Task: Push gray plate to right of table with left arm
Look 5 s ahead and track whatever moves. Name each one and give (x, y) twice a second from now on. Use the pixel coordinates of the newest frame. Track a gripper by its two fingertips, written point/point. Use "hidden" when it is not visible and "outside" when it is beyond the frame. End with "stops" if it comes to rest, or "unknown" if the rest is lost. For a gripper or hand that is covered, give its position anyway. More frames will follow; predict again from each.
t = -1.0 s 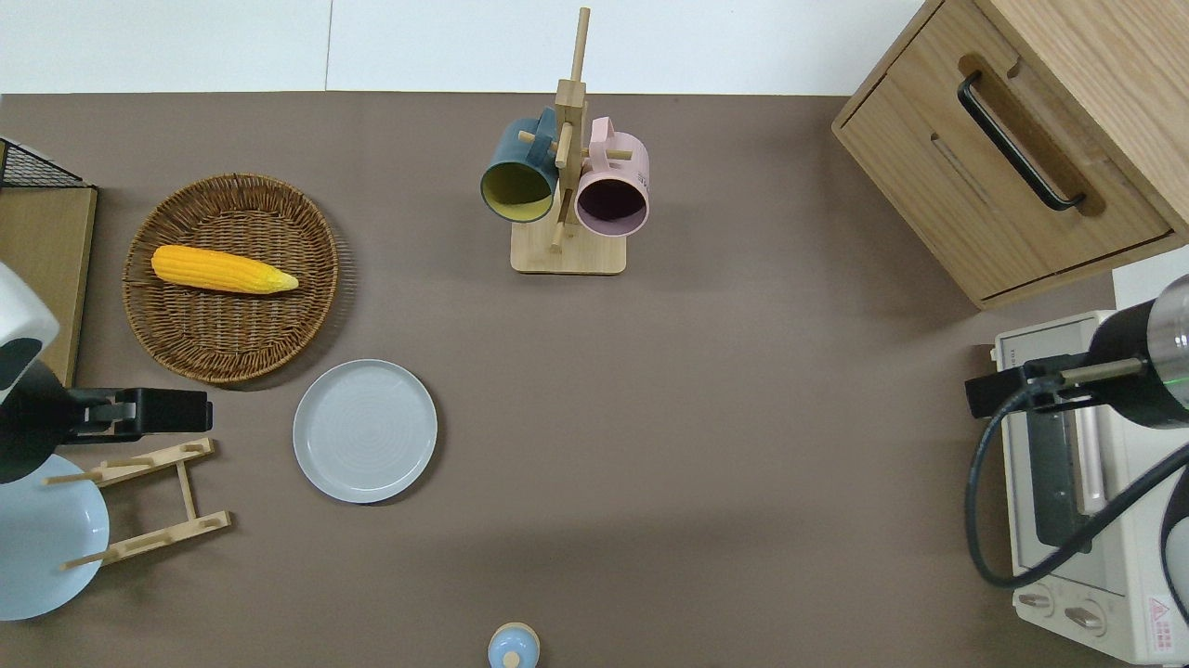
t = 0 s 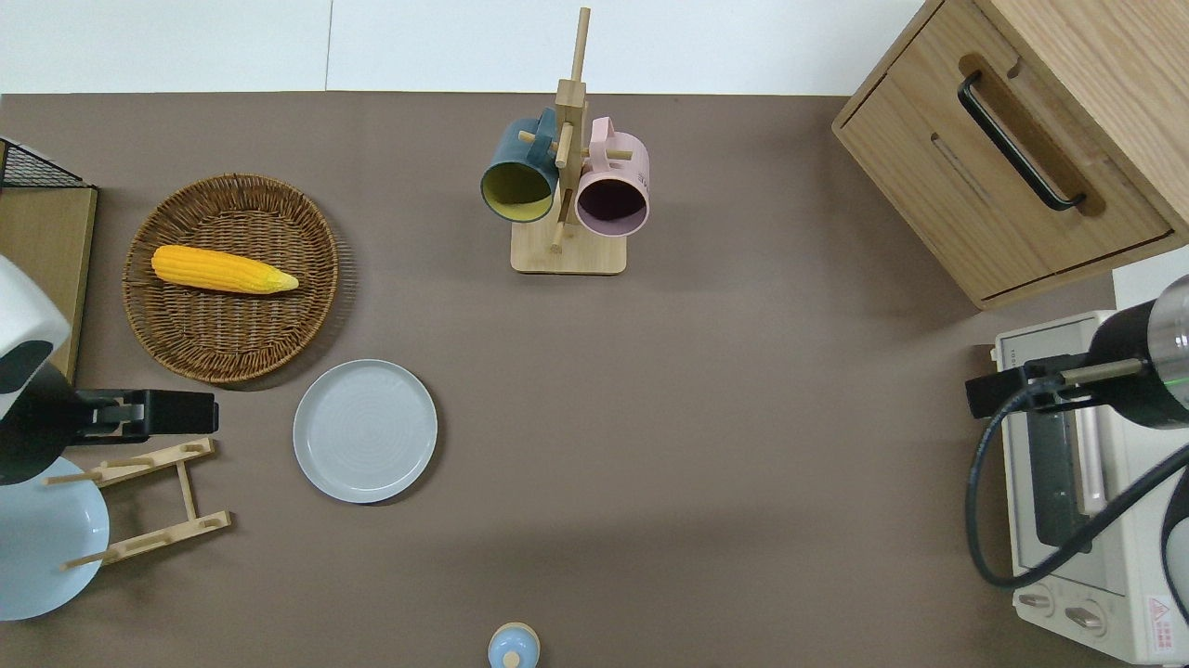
gray plate: (366, 430) (366, 430) (366, 430) (366, 430) (366, 430) (366, 430) (366, 430) (366, 430) (368, 430) (375, 431) (455, 440)
robot's left gripper: (207, 418)/(95, 426) (215, 425)/(104, 432) (239, 428)/(136, 436) (285, 427)/(200, 438) (318, 428)/(245, 439) (335, 425)/(269, 436) (340, 434)/(277, 444) (319, 439)/(286, 445) (307, 440)/(305, 441) (319, 440)/(317, 440) (394, 449)/(393, 449)

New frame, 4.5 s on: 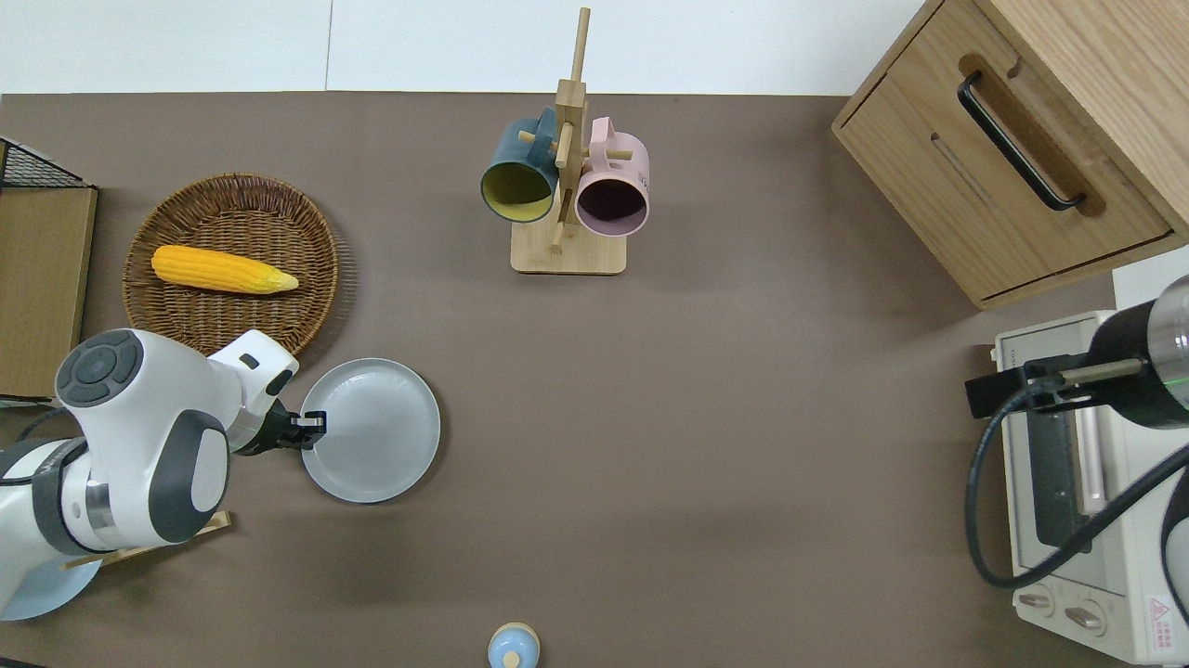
gray plate: (370, 430) (450, 440) (531, 449) (595, 452) (650, 451) (704, 449) (730, 453) stops
robot's left gripper: (316, 440)/(314, 440) (389, 448)/(387, 448) (472, 462)/(470, 462) (541, 466)/(539, 466) (598, 464)/(596, 464) (644, 466)/(642, 467) (675, 467)/(664, 469) (686, 472)/(626, 483) (602, 458)/(531, 468) (481, 434)/(404, 442) (353, 407)/(269, 416)

